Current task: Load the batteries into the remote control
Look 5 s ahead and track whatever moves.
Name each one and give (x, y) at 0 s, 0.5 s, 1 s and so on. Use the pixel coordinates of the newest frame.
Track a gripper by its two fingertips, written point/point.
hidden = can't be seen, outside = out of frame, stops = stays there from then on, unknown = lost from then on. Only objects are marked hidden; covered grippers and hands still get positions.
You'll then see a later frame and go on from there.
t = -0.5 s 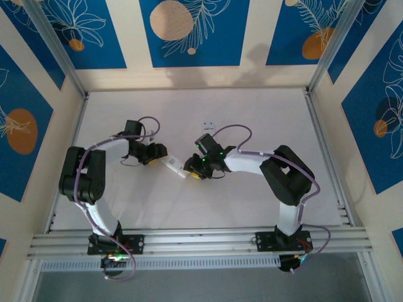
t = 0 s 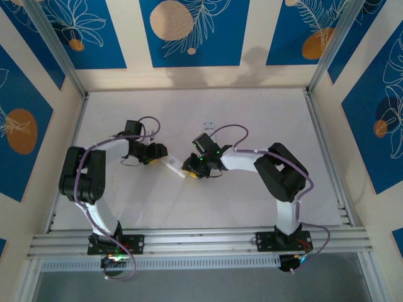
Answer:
short white remote with display: (176, 166) (175, 166) (175, 166) (174, 165) (174, 165) (174, 165) (170, 163) (161, 160) (157, 156) (157, 150) (161, 153)
robot's left gripper: (158, 159)/(167, 155) (159, 161)/(167, 157) (160, 161)/(168, 157) (151, 155)/(164, 149) (129, 161)/(145, 148) (136, 166)/(148, 154) (147, 159)/(154, 150) (153, 154)/(155, 151) (141, 146)/(142, 146) (156, 144)/(157, 144) (158, 142)/(162, 142)
robot's right gripper: (184, 170)/(190, 173) (184, 170)/(189, 172) (183, 170)/(188, 172) (176, 159)/(193, 154) (167, 168)/(180, 155) (171, 168)/(176, 161) (162, 158)/(168, 152) (158, 161)/(164, 156) (168, 157)/(178, 151) (196, 152)/(208, 149) (205, 159)/(217, 156)

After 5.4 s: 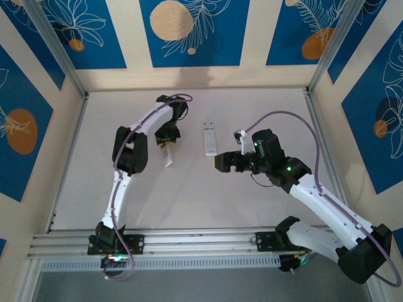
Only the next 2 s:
robot's left gripper: (162, 145)/(168, 144) (166, 128)/(181, 126) (131, 146)/(154, 146) (112, 153)/(134, 154) (119, 147)/(140, 148)
robot's right gripper: (215, 160)/(230, 156) (246, 145)/(266, 149) (269, 153)/(289, 159) (258, 137)/(278, 138) (254, 140)/(273, 139)

